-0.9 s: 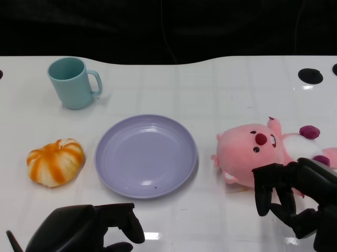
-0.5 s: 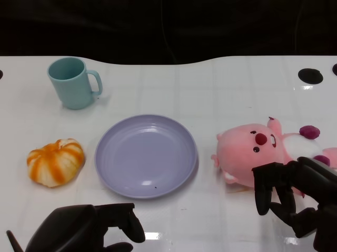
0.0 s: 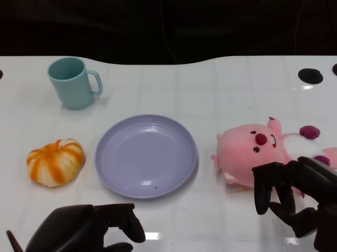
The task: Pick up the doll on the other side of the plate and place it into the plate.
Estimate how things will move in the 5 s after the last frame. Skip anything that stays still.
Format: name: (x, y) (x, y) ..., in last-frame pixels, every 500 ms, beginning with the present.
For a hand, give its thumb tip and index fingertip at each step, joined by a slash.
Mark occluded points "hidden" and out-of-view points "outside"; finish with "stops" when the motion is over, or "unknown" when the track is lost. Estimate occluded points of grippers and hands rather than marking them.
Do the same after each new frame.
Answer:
pink plush doll: (274, 154) (274, 154) (274, 154) (274, 154) (274, 154) (270, 153) (265, 152) (259, 151) (250, 142) (240, 132) (220, 123)
hand on the left: (132, 247)/(143, 241) (131, 247)/(141, 241) (131, 247)/(141, 241) (131, 249)/(141, 243) (133, 250)/(144, 245) (134, 251)/(145, 247) (134, 251)/(145, 248) (134, 251)/(145, 248) (135, 251)/(146, 249) (136, 251)/(148, 250) (138, 251)/(150, 251)
hand on the right: (270, 204)/(261, 214) (261, 197)/(244, 172) (261, 189)/(242, 125) (274, 186)/(254, 110) (270, 173)/(247, 107) (258, 161)/(241, 112) (246, 149)/(234, 116) (239, 141)/(232, 120) (231, 139)/(225, 114) (223, 137)/(218, 104) (205, 135)/(199, 95)

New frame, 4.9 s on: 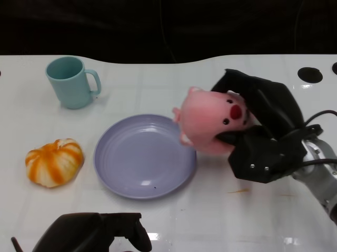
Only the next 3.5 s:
pink plush doll: (232, 124) (173, 117) (157, 136) (154, 141) (150, 146) stops
hand on the left: (136, 251)/(148, 251) (146, 251)/(158, 251) (149, 251)/(162, 251) (148, 251)/(160, 251) (146, 251)/(158, 250) (145, 251)/(157, 249) stops
hand on the right: (216, 137)/(212, 97) (161, 130)/(148, 89) (147, 147)/(128, 108) (151, 148)/(127, 99) (154, 150)/(125, 89) (185, 166)/(156, 111) (223, 184)/(199, 146) (256, 190)/(241, 195)

